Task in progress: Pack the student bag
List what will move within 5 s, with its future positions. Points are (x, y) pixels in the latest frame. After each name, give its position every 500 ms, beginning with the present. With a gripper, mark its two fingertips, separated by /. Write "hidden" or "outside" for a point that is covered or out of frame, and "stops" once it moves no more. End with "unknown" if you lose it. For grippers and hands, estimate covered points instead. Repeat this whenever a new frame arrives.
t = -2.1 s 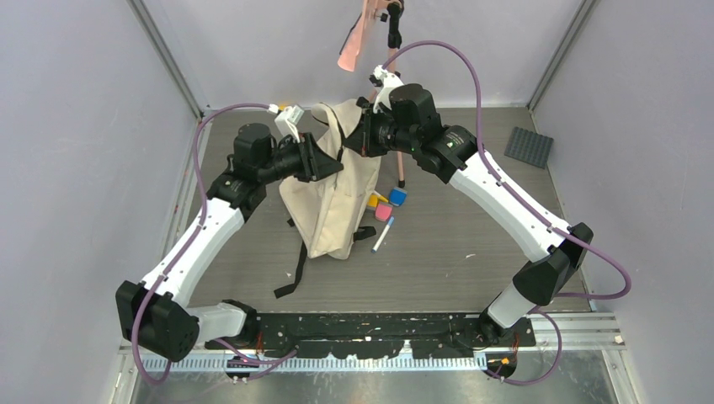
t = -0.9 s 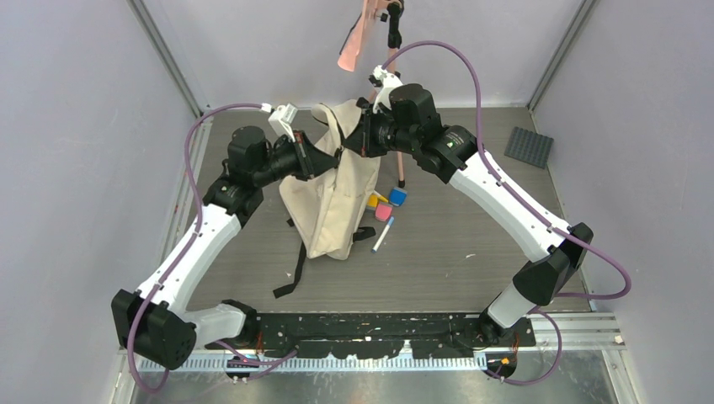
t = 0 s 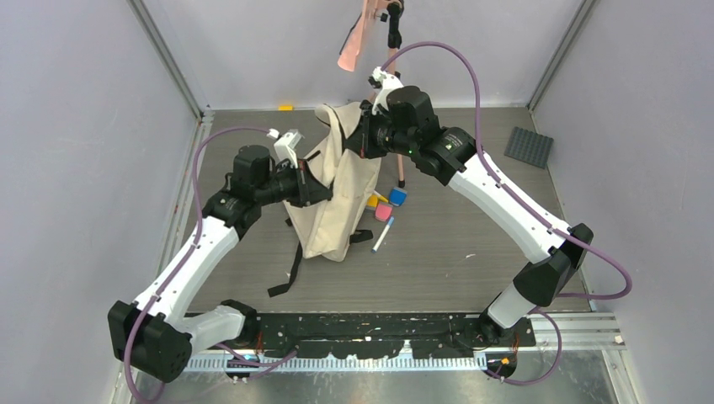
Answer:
cream fabric backpack: (332, 185) (334, 185) (334, 187) (334, 187) (335, 189) (336, 191) (319, 205) (299, 215) stops
robot's left gripper: (331, 192)/(332, 192) (327, 205)/(328, 205) (300, 170)/(322, 167) (305, 165)/(322, 159) (322, 154)/(336, 148) (341, 156)/(341, 155) (297, 177)/(298, 177) (251, 210)/(252, 210) (231, 232)/(252, 215) (245, 231)/(254, 222) (250, 233)/(256, 227)
robot's right gripper: (348, 142)/(348, 142) (350, 142)/(350, 142) (369, 146)/(369, 146) (373, 149)/(373, 149) (375, 150)/(375, 150) (377, 154)/(377, 154) (366, 155)/(366, 155) (329, 148)/(329, 148) (312, 154)/(333, 149) (328, 148)/(349, 143) (327, 155)/(347, 150)

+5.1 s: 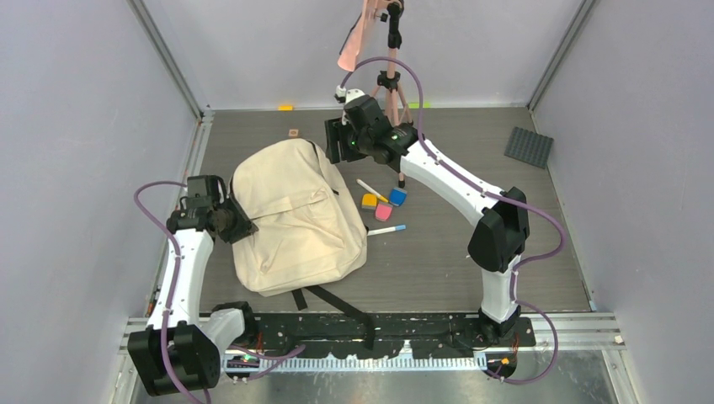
cream fabric backpack: (297, 219) (297, 219) (297, 219) (301, 219) (316, 219) (322, 220) (322, 220) (322, 220) (322, 220) (321, 220) (297, 218)
robot's left gripper: (250, 232)/(256, 227) (255, 227)/(256, 226) (275, 220)/(275, 220) (296, 216)/(296, 215) (309, 204)/(310, 204) (300, 213)/(314, 209) (263, 199)/(280, 189) (277, 200)/(290, 190) (287, 198)/(289, 196) (280, 193)/(280, 193) (243, 202)/(244, 201)
robot's right gripper: (327, 155)/(347, 150) (328, 155)/(346, 151) (328, 156)/(345, 151) (330, 159)/(347, 154) (330, 168)/(349, 163) (328, 179)/(346, 173) (311, 194)/(328, 186) (302, 220)/(316, 213) (303, 212)/(307, 210) (314, 212)/(314, 212) (341, 208)/(341, 208)

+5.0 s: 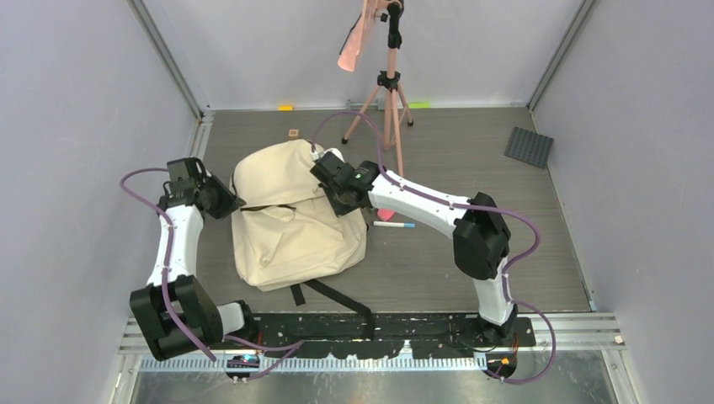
robot's left gripper: (242, 203)/(243, 202) (243, 208)/(244, 207) (245, 208)/(246, 207) (246, 208)/(247, 207) (247, 208)/(248, 207) (246, 209)/(247, 208) (242, 208)/(245, 206) (260, 193)/(278, 193) (270, 194)/(288, 198) (269, 200)/(288, 204) (269, 203)/(284, 206)
robot's right gripper: (343, 208)/(343, 208) (310, 210)/(317, 206) (290, 217)/(299, 210) (286, 214)/(293, 208) (297, 211)/(297, 211) (334, 195)/(334, 195) (346, 188)/(346, 188) (344, 185)/(361, 180) (353, 214)/(371, 209) (346, 230)/(362, 224) (350, 231)/(356, 229)

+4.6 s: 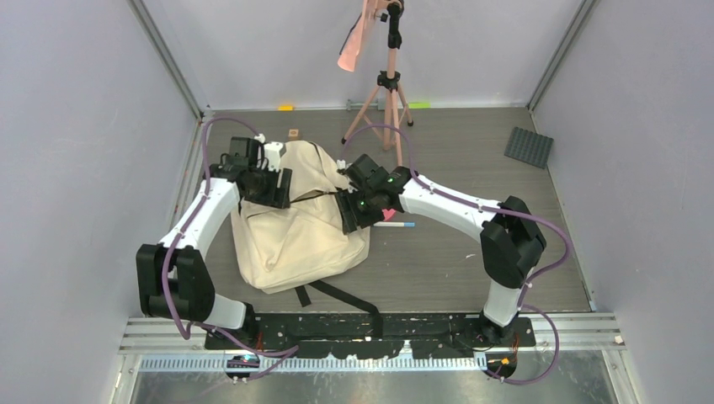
cream fabric backpack: (298, 219) (298, 219) (294, 214) (286, 208) (282, 208) (282, 208) (282, 208) (282, 216) (295, 228) stops
robot's left gripper: (269, 200)/(290, 205) (268, 203)/(281, 205) (262, 206)/(263, 206) (256, 206)/(270, 205) (252, 196)/(275, 195) (247, 190)/(263, 190) (257, 192)/(258, 192) (264, 202)/(265, 202) (280, 218)/(281, 218) (268, 235)/(271, 233) (268, 240)/(269, 239)
robot's right gripper: (346, 231)/(362, 225) (351, 231)/(355, 229) (349, 215)/(349, 215) (332, 181)/(332, 181) (329, 177)/(336, 174) (330, 167)/(342, 164) (339, 200)/(357, 197) (344, 189)/(344, 189) (331, 168)/(342, 167) (306, 181)/(325, 175) (288, 234)/(304, 222)

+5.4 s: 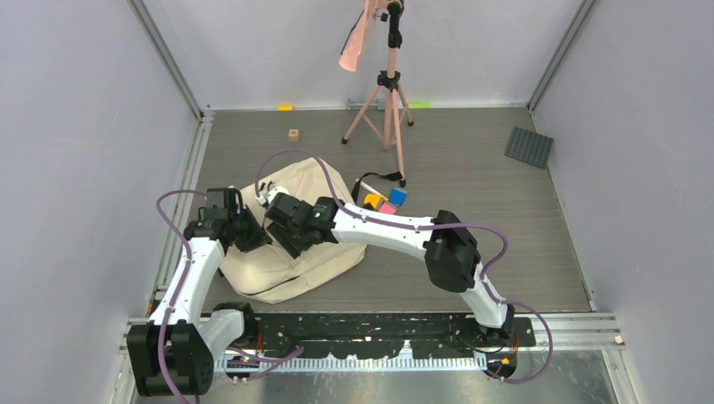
white marker with blue cap: hidden (397, 228) hidden hidden (397, 228) (397, 228) (397, 228) (395, 230) (396, 235) (336, 214) hidden
robot's right gripper: (294, 248)/(308, 234) (302, 245)/(312, 234) (315, 223)/(315, 223) (318, 213)/(318, 213) (337, 187)/(360, 177) (393, 222)/(411, 214) (393, 230)/(404, 223) (392, 231)/(397, 227) (394, 233)/(394, 233) (345, 207)/(345, 206) (290, 225)/(290, 225)

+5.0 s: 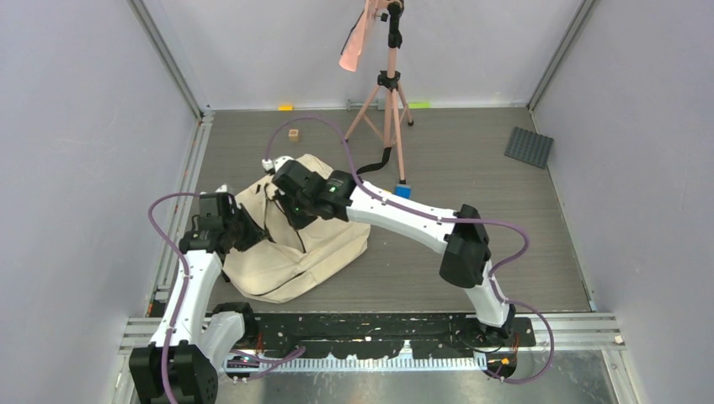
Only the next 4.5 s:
white marker with blue cap: hidden hidden (321, 199) (323, 199) (320, 193) (300, 183) (272, 212) (283, 219) (286, 231) (287, 232)
robot's right gripper: (291, 223)/(291, 223) (306, 207)/(315, 203) (323, 183)/(341, 181) (318, 199)/(337, 196) (325, 197)/(325, 197) (300, 180)/(301, 180) (266, 219)/(267, 219) (279, 220)/(283, 216) (275, 220)/(286, 211) (327, 184)/(341, 176)

